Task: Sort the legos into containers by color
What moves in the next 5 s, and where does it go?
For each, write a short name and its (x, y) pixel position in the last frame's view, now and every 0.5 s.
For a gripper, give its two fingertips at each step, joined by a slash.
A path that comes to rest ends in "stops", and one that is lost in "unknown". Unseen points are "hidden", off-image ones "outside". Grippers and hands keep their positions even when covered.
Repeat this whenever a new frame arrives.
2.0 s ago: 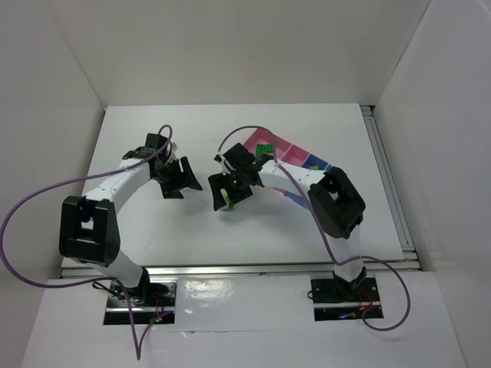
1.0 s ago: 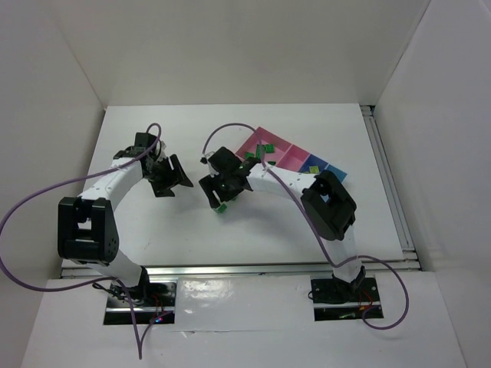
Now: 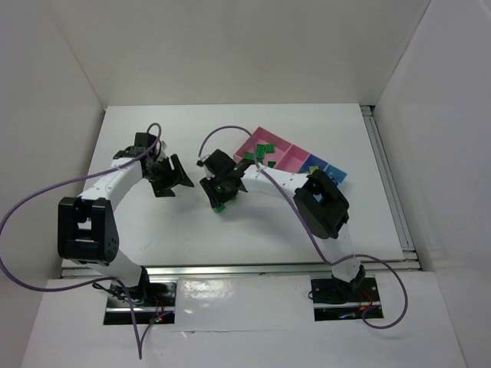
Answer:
green lego brick: (219, 207) (234, 178) (231, 175) (229, 170) (232, 166) (239, 159) (245, 153) (247, 155) (248, 156) hidden hidden
tan lego brick: hidden hidden hidden (232, 167) (241, 163) (260, 157) (277, 151) (285, 161) (289, 167) hidden hidden
robot's left gripper: (175, 194)/(191, 186) (200, 185)/(210, 179) (225, 177)/(229, 176) (228, 173)/(230, 172) (231, 175)/(232, 174) (230, 169)/(231, 169) (243, 147)/(246, 145) (253, 147)/(268, 142) (222, 145)/(238, 140) (195, 176)/(207, 172) (186, 182)/(197, 178)
robot's right gripper: (213, 206)/(220, 202) (231, 172)/(237, 172) (227, 164)/(230, 166) (227, 163)/(229, 165) (233, 161)/(236, 163) (272, 138)/(277, 142) (281, 152)/(287, 156) (286, 158)/(298, 164) (275, 165)/(284, 166) (233, 179)/(247, 176) (219, 192)/(239, 185)

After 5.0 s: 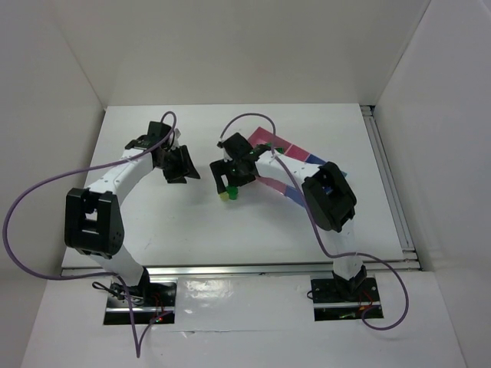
lime lego brick: (224, 194) (219, 197) (214, 195) (214, 196) (215, 196) (217, 191) hidden hidden hidden hidden hidden
green lego brick: (232, 195) (226, 199) (222, 200) stops
green lego brick: (231, 187) (227, 193) (225, 194) (225, 194) (225, 194) (224, 195) (220, 195) hidden (213, 195) stops
robot's right gripper: (219, 192)/(239, 185) (213, 204)/(229, 197) (218, 200)/(236, 192) (216, 199)/(234, 192) (215, 197)/(232, 185) (209, 203)/(224, 192) (214, 211)/(230, 199) (214, 210)/(228, 202) (224, 207)/(230, 204) (213, 203)/(231, 194) (212, 204)/(229, 197)

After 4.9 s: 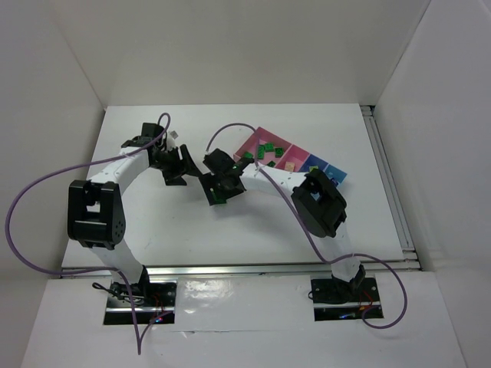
green lego brick: (220, 200) (220, 200) hidden hidden hidden hidden (228, 202) (242, 197) (251, 193) stops
green lego brick: (216, 195) hidden hidden (217, 185) (218, 186) (217, 186) (216, 185) (216, 173) (216, 166) (216, 167) (213, 170)
robot's left gripper: (186, 184)/(200, 176) (186, 183)/(200, 176) (187, 183)/(201, 176) (205, 182)/(216, 173) (217, 185)/(223, 178) (220, 190)/(226, 182) (223, 184)/(225, 182) (217, 169)/(219, 166) stops
robot's right gripper: (211, 204)/(229, 196) (213, 201)/(227, 197) (216, 201)/(227, 196) (219, 194)/(230, 188) (220, 195)/(230, 189) (219, 193)/(228, 187) (219, 194)/(230, 187) (229, 173)/(247, 167) (222, 176)/(237, 174) (211, 163)/(228, 162) (209, 170)/(225, 166)

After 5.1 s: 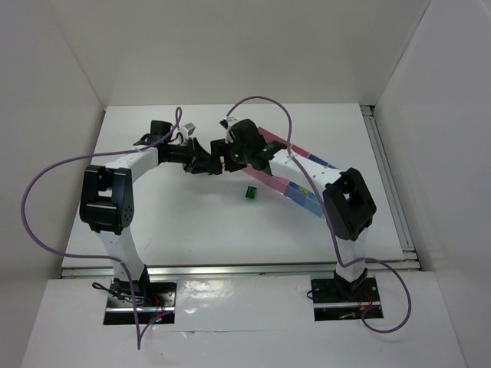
lime lego brick: (221, 161) hidden (214, 168) (213, 163) hidden (287, 154) (309, 169) (310, 181) hidden hidden hidden
green lego brick: (213, 171) hidden hidden hidden (255, 146) hidden hidden hidden (255, 144) stops
robot's left gripper: (216, 169)/(218, 166) (215, 170)/(217, 168) (215, 172)/(217, 169) (209, 170)/(212, 167) (219, 173)/(223, 172) (283, 159)/(287, 159) (300, 173)/(306, 172) (295, 174)/(305, 172) (191, 144)/(205, 138) (168, 161)/(182, 154) (166, 161)/(179, 155)
robot's right gripper: (209, 170)/(224, 166) (209, 173)/(219, 170) (220, 187)/(231, 183) (246, 165)/(259, 163) (252, 147)/(273, 146) (314, 138)/(338, 149) (345, 142)/(368, 158) (336, 147)/(361, 161) (256, 185)/(279, 183) (247, 190)/(269, 194) (241, 188)/(256, 190)

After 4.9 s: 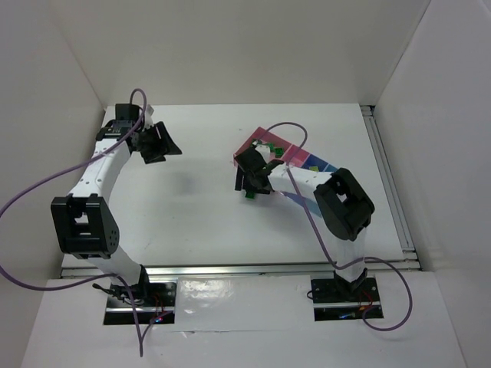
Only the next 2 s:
green lego brick: (251, 192) (249, 191) hidden hidden (265, 160)
robot's right gripper: (241, 188)/(259, 190) (239, 185)/(253, 185) (244, 192)/(252, 192) (247, 158)/(256, 158) (263, 143)/(287, 147)

